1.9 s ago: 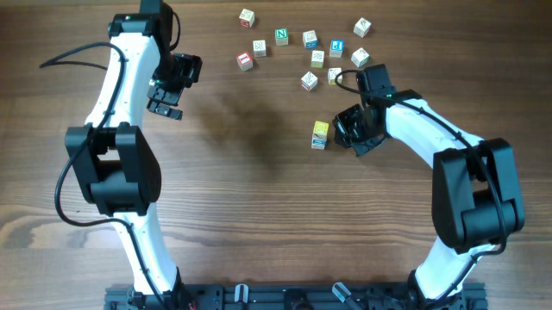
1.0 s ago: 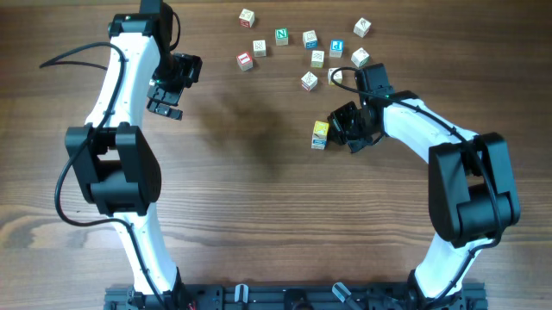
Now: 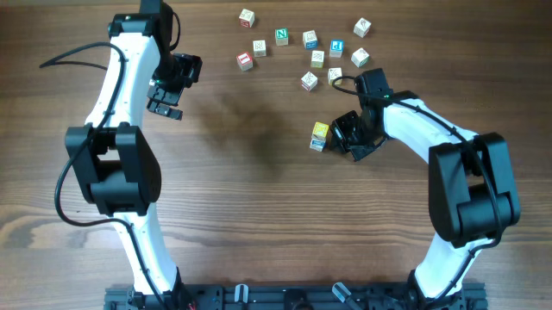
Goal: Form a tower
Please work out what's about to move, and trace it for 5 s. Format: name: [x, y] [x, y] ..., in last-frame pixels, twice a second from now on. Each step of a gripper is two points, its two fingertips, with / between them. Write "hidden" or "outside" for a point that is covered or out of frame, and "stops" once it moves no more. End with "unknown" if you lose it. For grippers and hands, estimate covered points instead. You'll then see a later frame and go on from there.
robot's right gripper: [332, 148]/[332, 148] [330, 149]/[331, 150] [341, 142]/[341, 142] [335, 141]/[335, 142] [333, 140]/[333, 140] [333, 142]/[333, 143] [329, 142]/[329, 142] [330, 146]/[330, 146] [343, 123]/[364, 144] [322, 51]/[357, 58] [328, 73]/[352, 71]

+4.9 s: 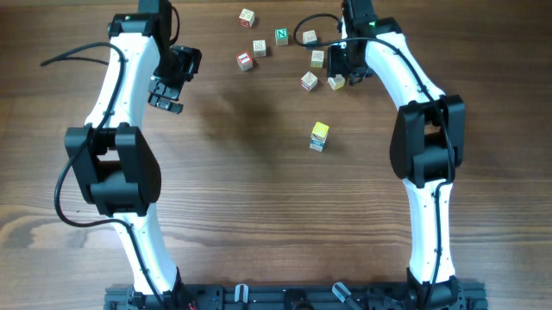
white block with yellow side: [336, 82] [342, 85] [332, 102] [314, 122] [314, 126] [319, 125] stops
blue P block: [336, 48] [336, 48] [336, 48] hidden hidden [336, 48] [336, 48] hidden [336, 48] hidden [351, 56]
robot's right gripper: [330, 70]/[351, 70] [335, 85]/[347, 86] [340, 79]/[352, 84] [307, 114]/[319, 120] [314, 110]/[325, 115] [313, 124]/[324, 128] [317, 125]/[330, 130] [304, 123]/[330, 134] [327, 31]/[365, 52] [321, 35]/[349, 45] [337, 53]/[346, 55]

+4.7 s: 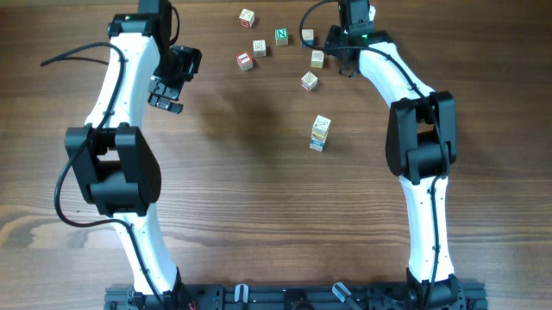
blue P block: hidden [351, 56] [386, 102] [312, 125] hidden hidden hidden hidden hidden [323, 120] [323, 120]
robot's right gripper: [332, 41]/[354, 47] [348, 46]/[358, 49] [381, 86]/[392, 94] [310, 118]/[320, 123] [324, 103]/[335, 107] [318, 112]/[330, 116] [319, 112]/[330, 116] [318, 112]/[330, 116] [304, 109]/[340, 124] [310, 105]/[347, 128] [307, 111]/[340, 129]

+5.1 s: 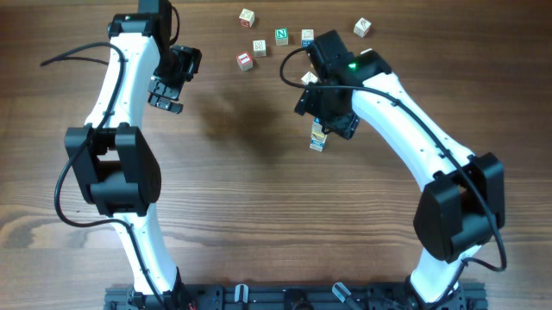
robot's right gripper: [305, 113]/[335, 129] [311, 119]/[329, 128] [311, 121]/[334, 132] [314, 126]/[331, 133] stops

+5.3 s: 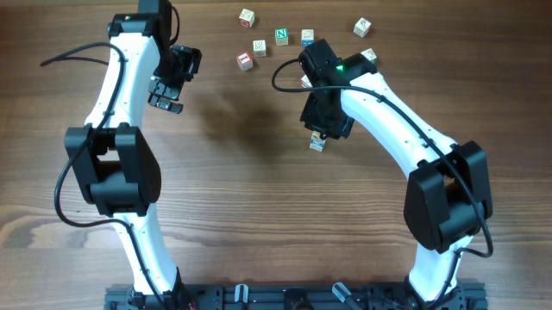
robot's right gripper: [316, 128]/[327, 132] [316, 128]/[327, 132] [317, 128]/[328, 132] [311, 126]/[333, 134] [307, 116]/[352, 117] [311, 123]/[346, 97] [299, 77]/[331, 42] [305, 67]/[338, 41] [312, 122]/[336, 94] [308, 137]/[332, 109] [309, 139]/[332, 114]

